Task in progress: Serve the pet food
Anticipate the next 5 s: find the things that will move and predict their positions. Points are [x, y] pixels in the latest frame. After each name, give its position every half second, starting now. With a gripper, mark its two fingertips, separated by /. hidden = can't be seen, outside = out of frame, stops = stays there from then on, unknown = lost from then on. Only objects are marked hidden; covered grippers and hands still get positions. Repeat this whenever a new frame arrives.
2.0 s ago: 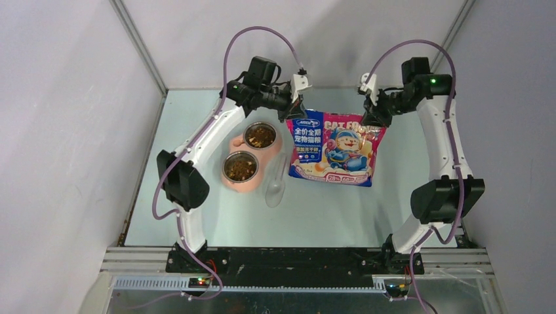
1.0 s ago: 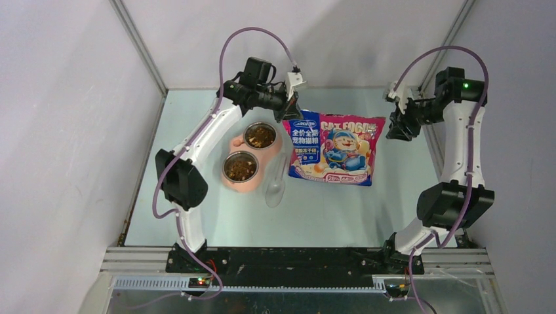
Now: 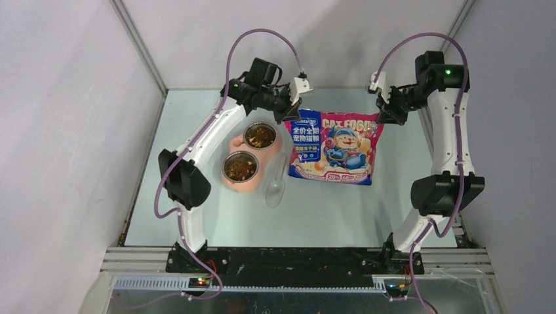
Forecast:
robot's left gripper: [300, 118]/[300, 118] [294, 118]/[294, 118] [299, 115]/[300, 121] [310, 116]/[310, 116] [310, 118]/[310, 118] [310, 119]/[310, 119] [311, 119]/[311, 119] [311, 118]/[313, 124] [319, 119]/[319, 119] [318, 119]/[318, 120] [313, 122]/[313, 122]
robot's right gripper: [378, 122]/[378, 122] [370, 126]/[371, 119] [362, 121]/[362, 121] [363, 120]/[363, 120] [361, 122]/[361, 121] [343, 123]/[343, 123] [336, 123]/[337, 119] [326, 122]/[326, 122] [326, 124]/[326, 123] [319, 122]/[319, 122] [320, 123]/[320, 123]

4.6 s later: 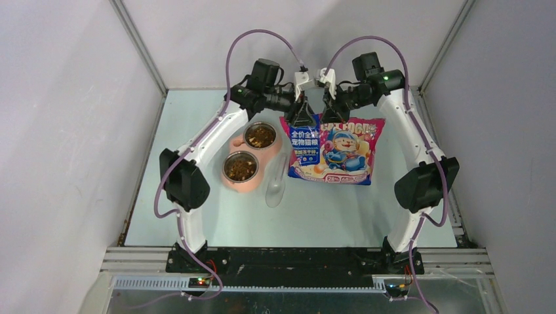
robot's left gripper: [316, 117]/[317, 125] [313, 121]/[313, 121] [311, 120]/[311, 120] [312, 120]/[312, 120] [310, 120]/[310, 120] [310, 116]/[312, 124] [330, 118]/[330, 118] [319, 121]/[320, 125] [309, 117]/[311, 122] [303, 122]/[303, 122] [292, 119]/[293, 122]
robot's right gripper: [319, 122]/[319, 122] [321, 124]/[321, 122] [343, 121]/[343, 121] [362, 121]/[362, 121] [381, 122]/[381, 122] [378, 124]/[380, 118] [348, 124]/[349, 116] [340, 116]/[340, 116] [343, 116]/[343, 116] [346, 117]/[346, 117] [351, 117]/[351, 117]

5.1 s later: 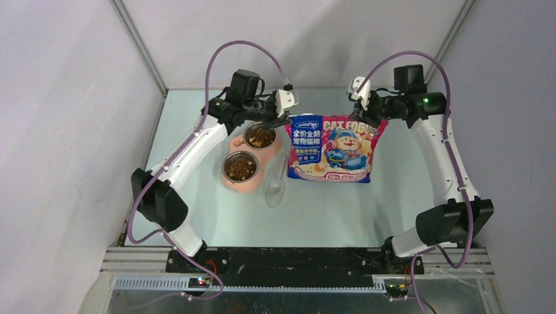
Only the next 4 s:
robot's left gripper: [292, 120]/[293, 122] [293, 122]/[293, 122] [293, 121]/[293, 121] [293, 120]/[293, 120] [294, 119]/[294, 119] [294, 119]/[294, 119] [293, 120]/[293, 120] [287, 116]/[288, 119] [212, 83]/[236, 93]
robot's right gripper: [351, 117]/[351, 117] [329, 124]/[330, 117] [323, 122]/[323, 122] [333, 119]/[333, 117] [343, 118]/[343, 118] [353, 118]/[353, 118] [367, 119]/[368, 118] [388, 121]/[393, 113] [408, 103]/[436, 98]

